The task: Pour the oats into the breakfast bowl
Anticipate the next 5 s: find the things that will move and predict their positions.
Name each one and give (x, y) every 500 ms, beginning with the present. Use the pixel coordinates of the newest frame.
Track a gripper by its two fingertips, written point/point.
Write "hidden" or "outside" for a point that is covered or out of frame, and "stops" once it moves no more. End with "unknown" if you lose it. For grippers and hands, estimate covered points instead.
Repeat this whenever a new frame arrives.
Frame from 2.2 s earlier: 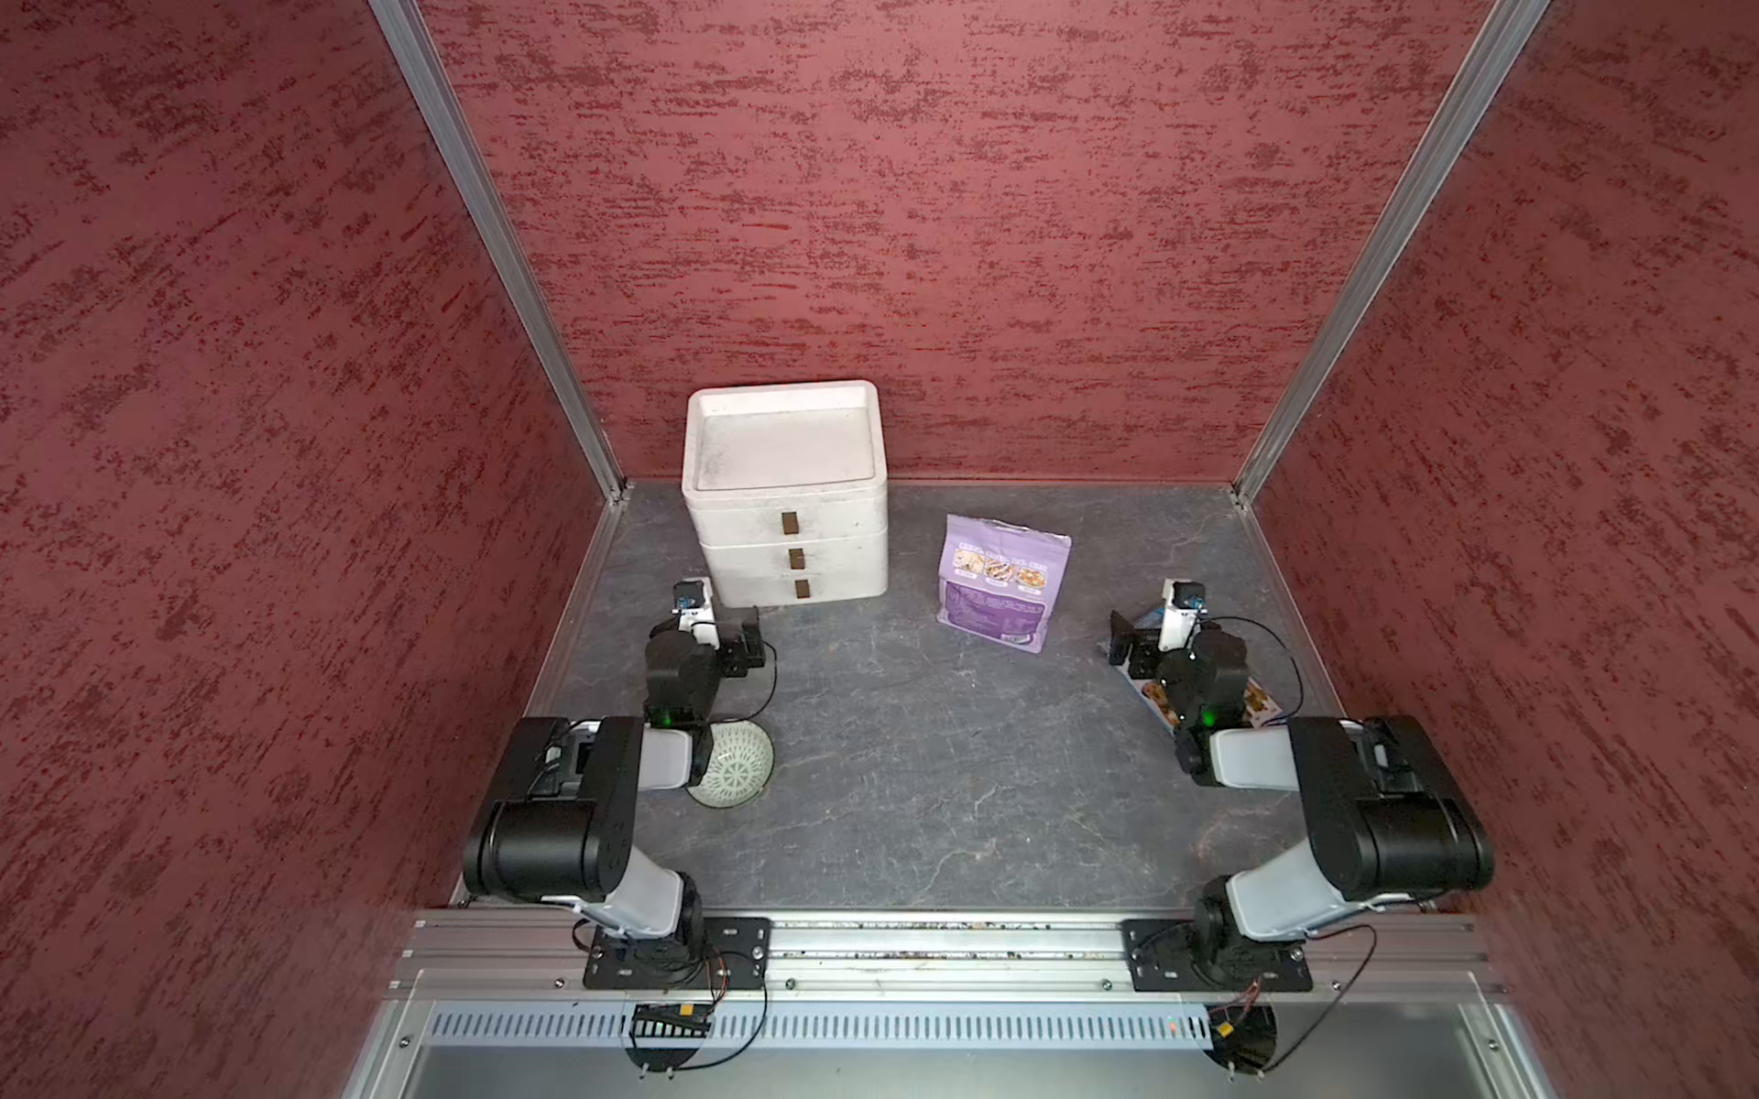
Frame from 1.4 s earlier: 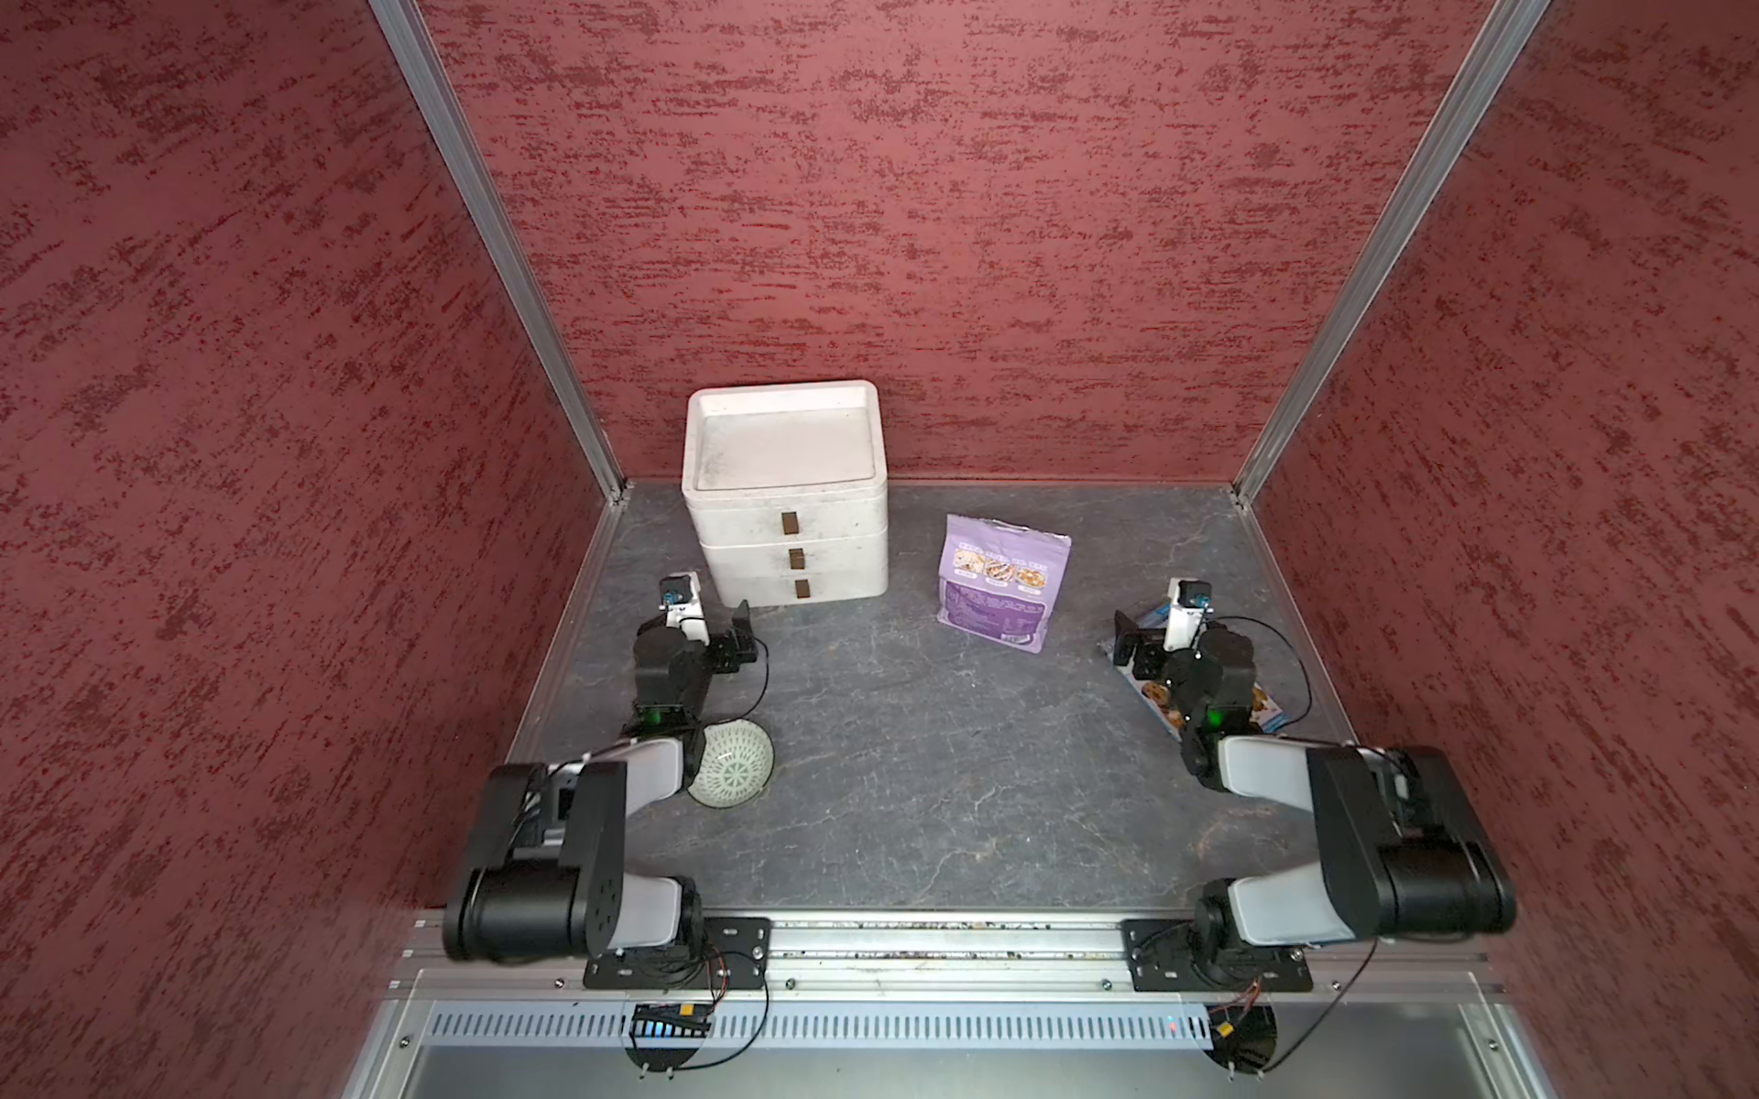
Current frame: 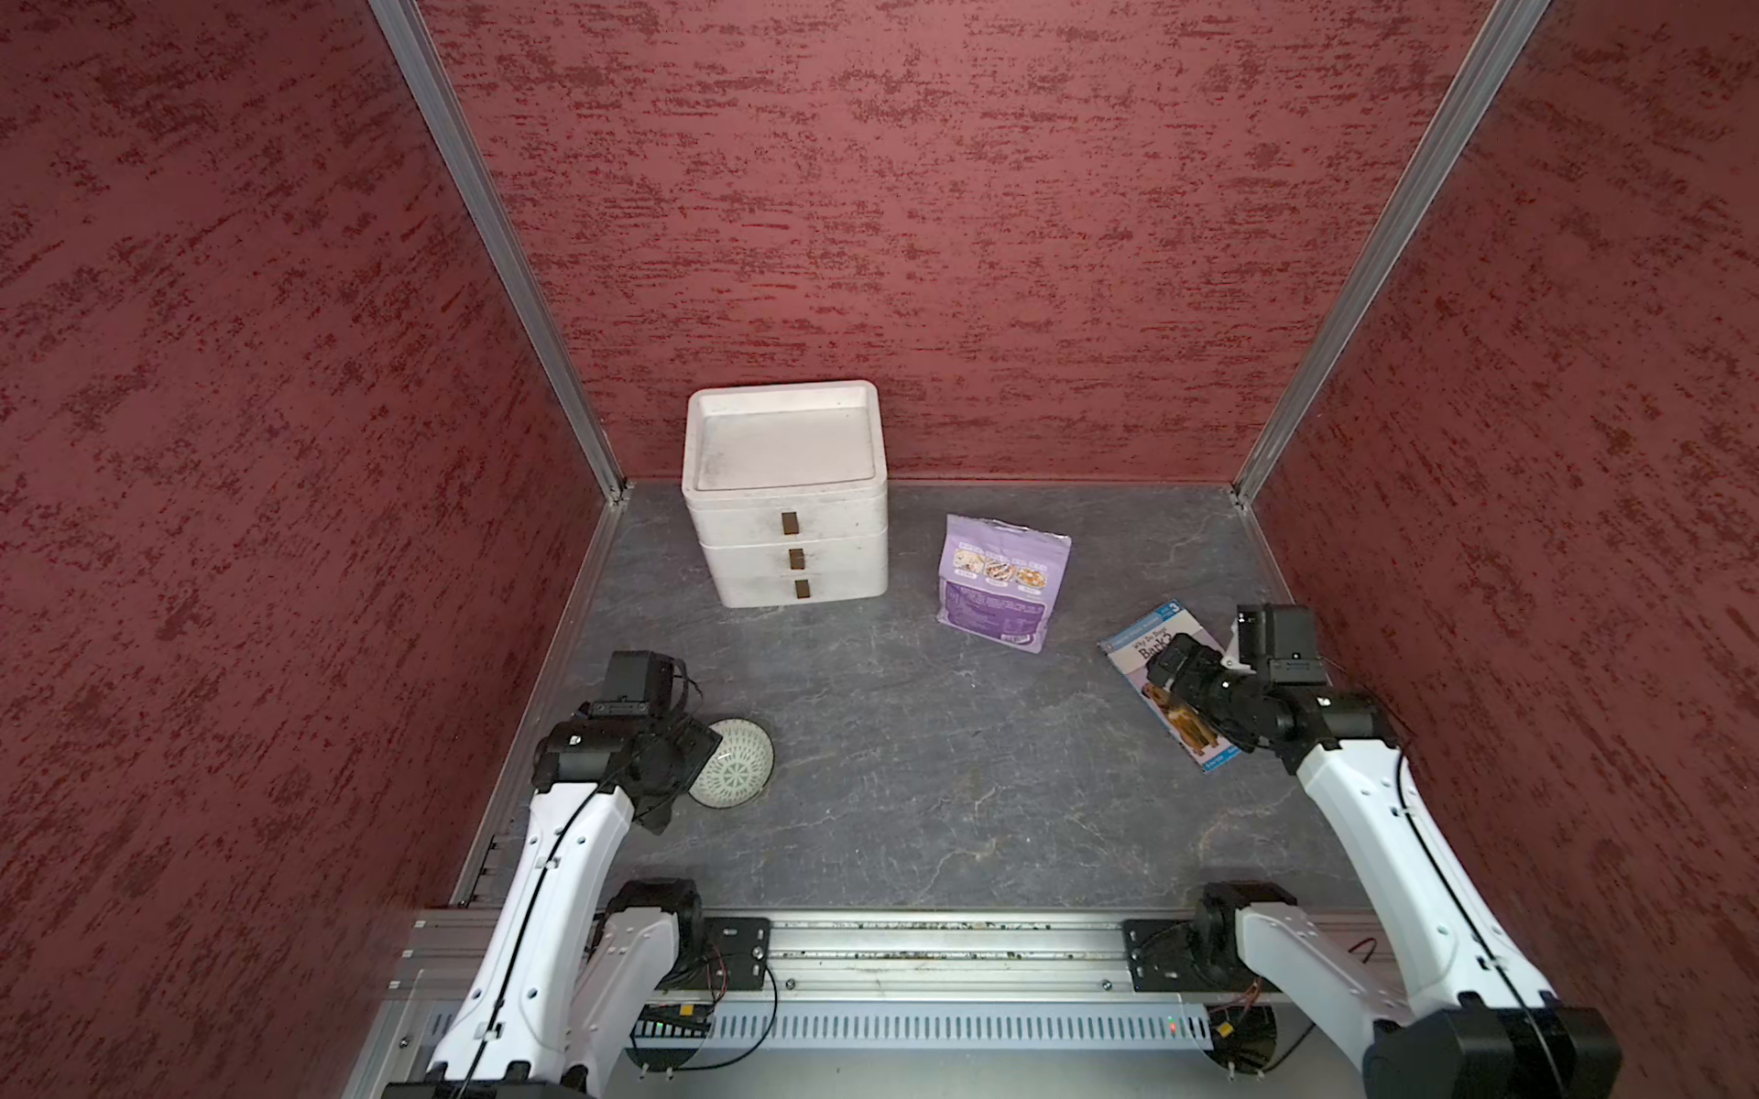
patterned pale green bowl: (728, 764) (733, 758) (737, 753) (812, 734) (915, 723) (926, 737) stops
purple oats bag: (1000, 582) (1000, 582) (1000, 582) (1000, 582) (1000, 582) (1000, 582) (1001, 582) (1018, 593) (1065, 648) (1069, 701) (1069, 701)
robot's left gripper: (669, 800)/(705, 748) (690, 814)/(713, 776) (709, 795)/(715, 785) (738, 765)/(741, 762) (887, 744)/(891, 743) (889, 756)/(893, 754) (867, 761)/(905, 746) (815, 715)/(884, 692) (864, 682)/(917, 654) (938, 685)/(989, 661) (970, 690)/(1021, 665)
robot's right gripper: (1150, 662)/(1210, 706) (1145, 670)/(1204, 713) (1136, 671)/(1195, 713) (1137, 661)/(1197, 701) (1094, 577)/(1155, 592) (997, 539)/(1052, 517) (1002, 555)/(1032, 534) (1032, 556)/(1035, 555) (1090, 638)/(1094, 639) (1061, 653)/(1100, 658) (1092, 634)/(1111, 642)

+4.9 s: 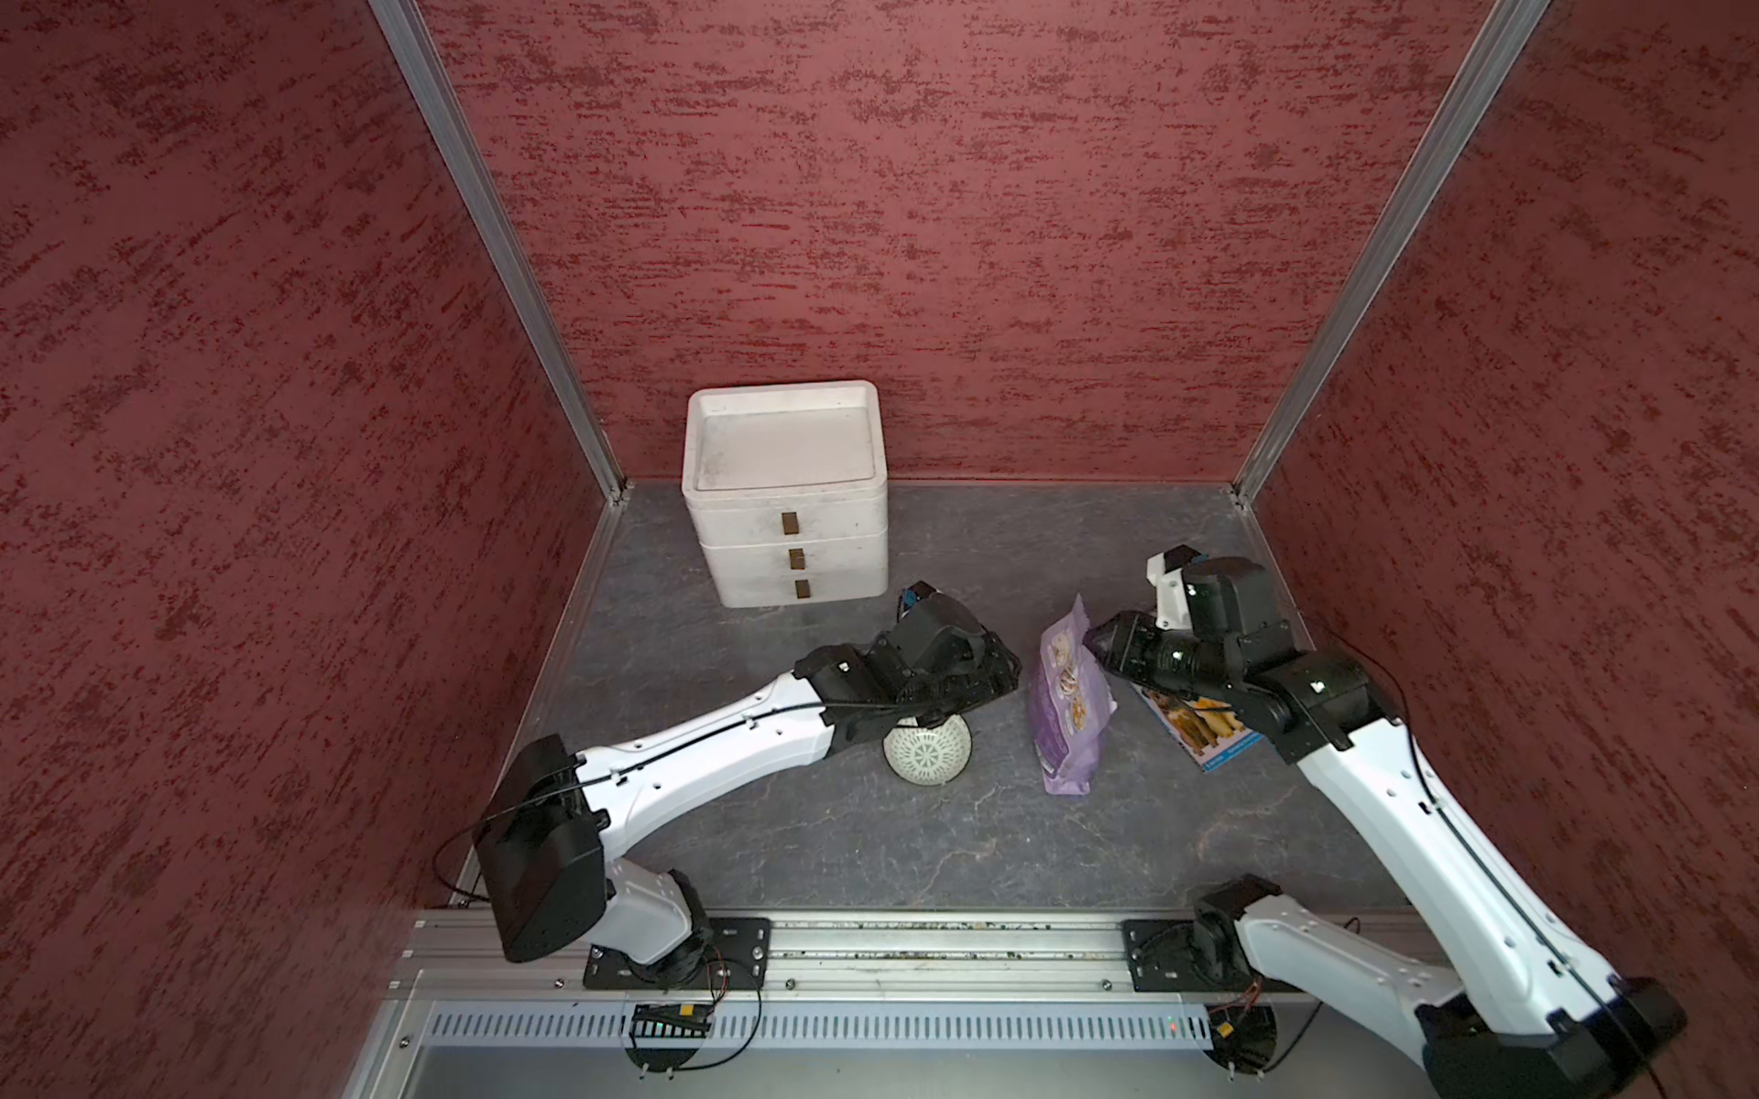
robot's left gripper: (969, 690)/(1020, 666) (971, 690)/(1022, 665) (973, 692)/(1024, 666) (975, 692)/(1026, 665) (976, 691)/(1026, 664) (976, 691)/(1026, 664) (977, 690)/(1027, 663) (1020, 656)/(1061, 634) (1051, 651)/(1079, 636) (1065, 648)/(1078, 641) (1072, 646)/(1073, 646)

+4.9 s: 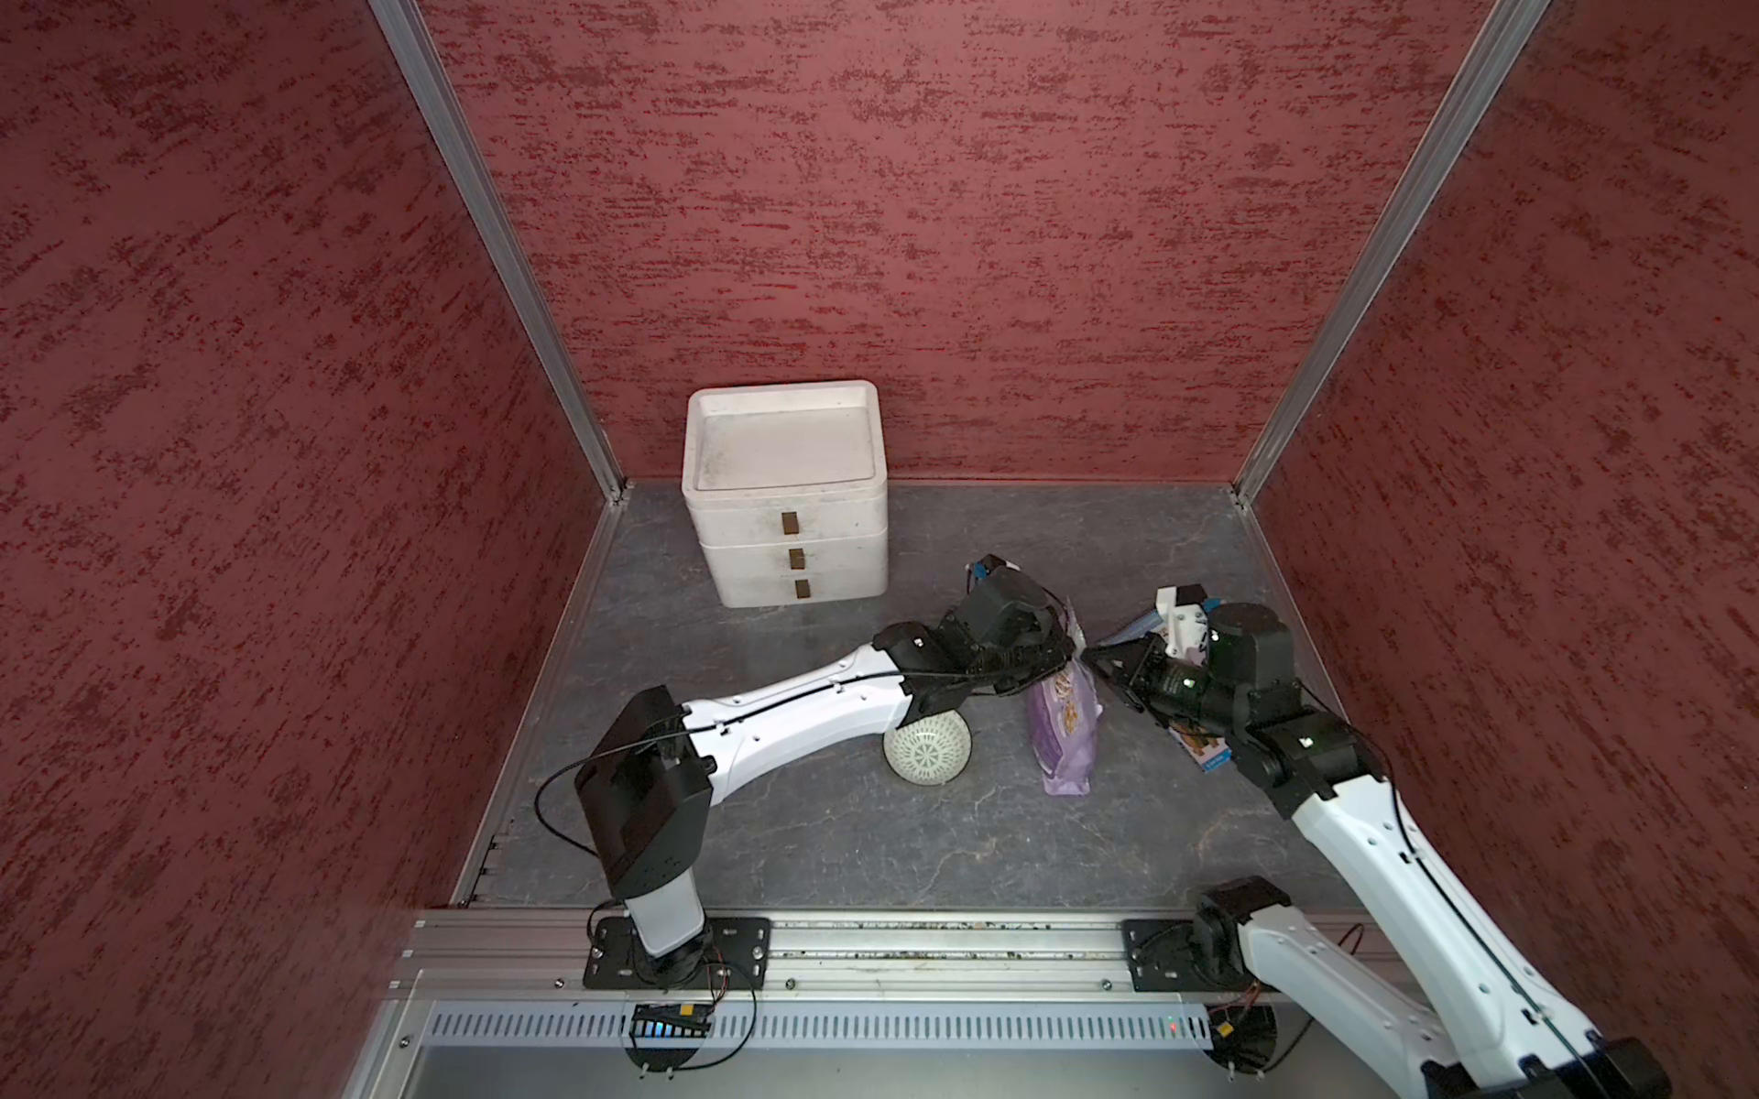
purple oats bag: (1061, 701) (1060, 702) (1059, 703) (1059, 691) (1045, 651) (1013, 640) (1009, 640) (1004, 631) (999, 629) (980, 638) (976, 636)
robot's left gripper: (1073, 646)/(1073, 645) (1050, 639)/(1051, 639) (1059, 643)/(1060, 642) (1054, 629)/(1054, 629) (1021, 606)/(1022, 606) (1004, 597)/(1005, 597) (1001, 596)/(1001, 596) (998, 599)/(998, 598) (992, 601)/(992, 601) (963, 586)/(963, 586) (964, 589)/(965, 589)
robot's right gripper: (1082, 655)/(1083, 657) (1110, 643)/(1113, 644) (1088, 642)/(1110, 652) (1111, 641)/(1114, 642) (1090, 601)/(1092, 601) (1063, 573)/(1099, 576) (1055, 684)/(1102, 686) (1000, 693)/(1051, 676) (998, 688)/(1050, 663) (983, 685)/(1030, 655) (962, 700)/(1010, 670)

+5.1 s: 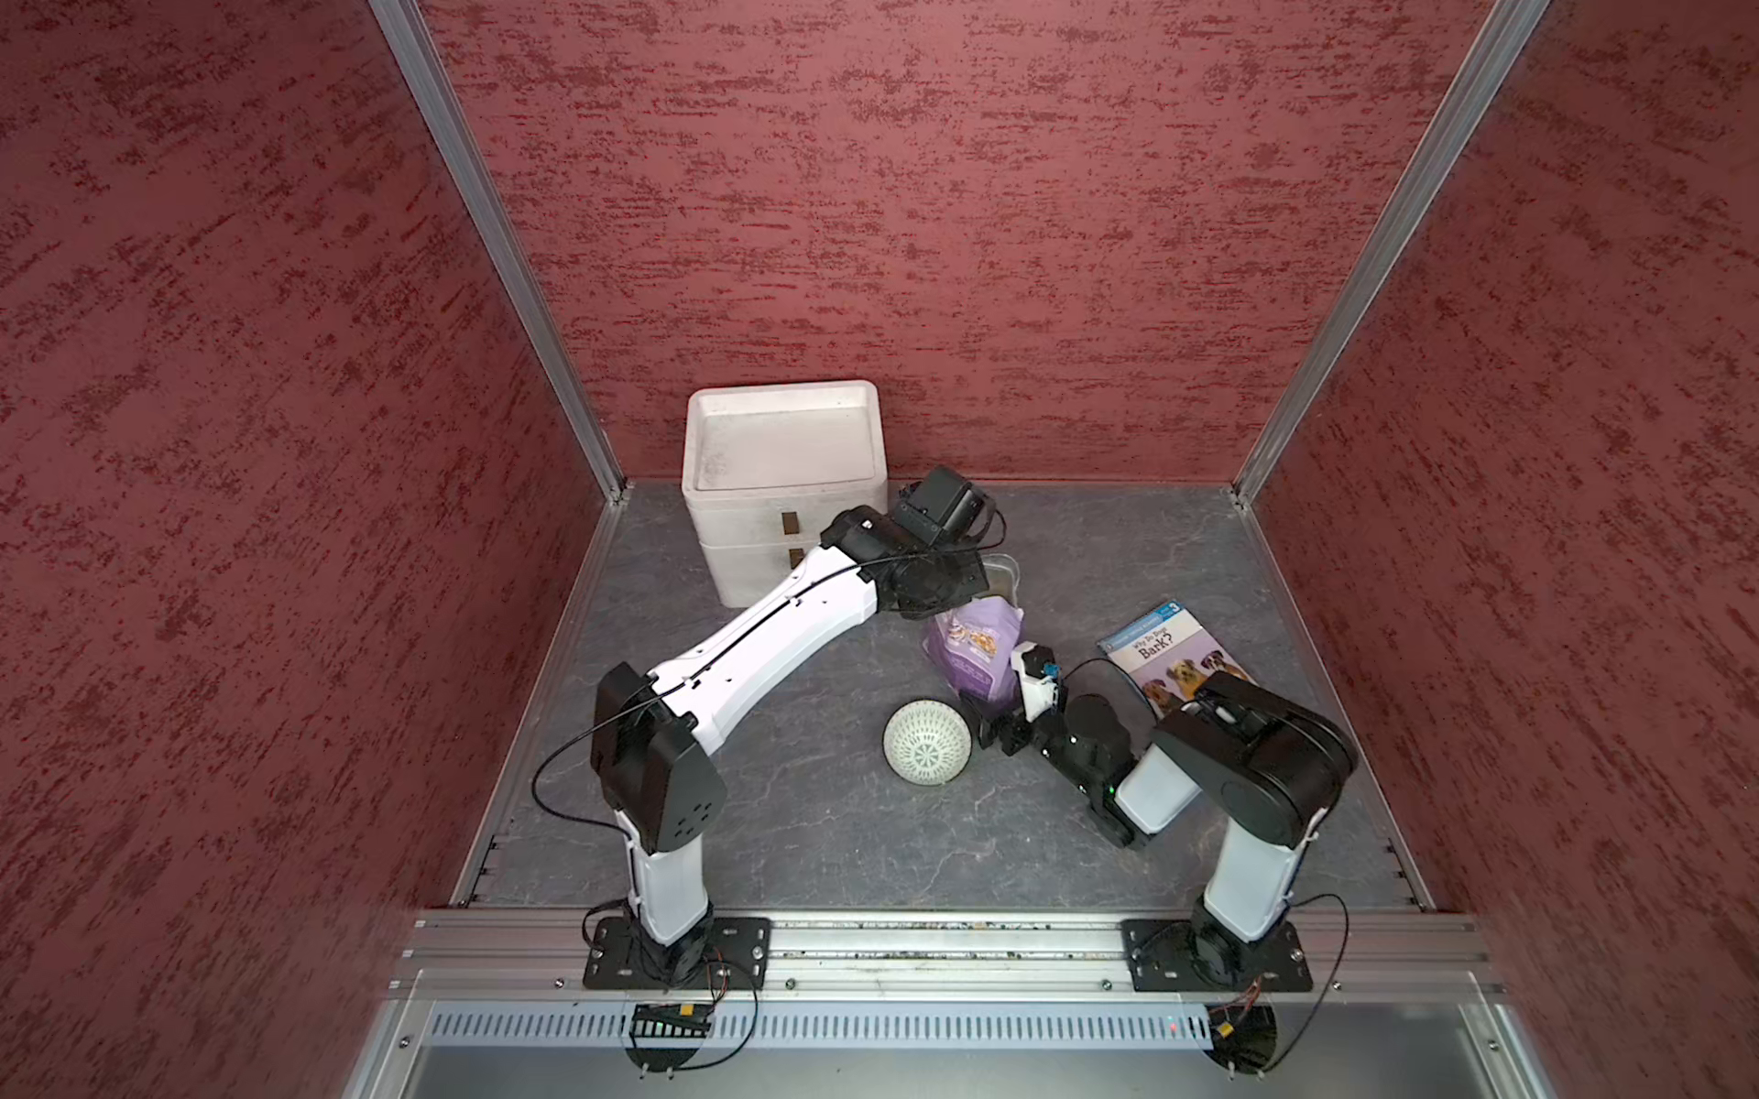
purple oats bag: (976, 635) (965, 630) (962, 626) (970, 632) (982, 646) (997, 665) (1020, 708) (1023, 706) (1020, 697) stops
robot's left gripper: (964, 589)/(965, 589) (962, 589)/(962, 589) (945, 584)/(946, 583) (898, 538)/(933, 515) (821, 589)/(859, 564) (833, 644)/(868, 617) (869, 674)/(903, 648) (883, 694)/(914, 666) (896, 695)/(926, 666) (896, 704)/(925, 674) (904, 708)/(931, 679)
robot's right gripper: (962, 691)/(1012, 663) (961, 665)/(993, 649) (974, 658)/(987, 651) (991, 660)/(1005, 649) (1027, 636)/(1041, 620) (1054, 691)/(1060, 671) (1071, 725)/(1073, 705) (1063, 717)/(1064, 699) (1058, 701)/(1057, 685) (1045, 691)/(1042, 676) (1045, 689)/(1040, 675)

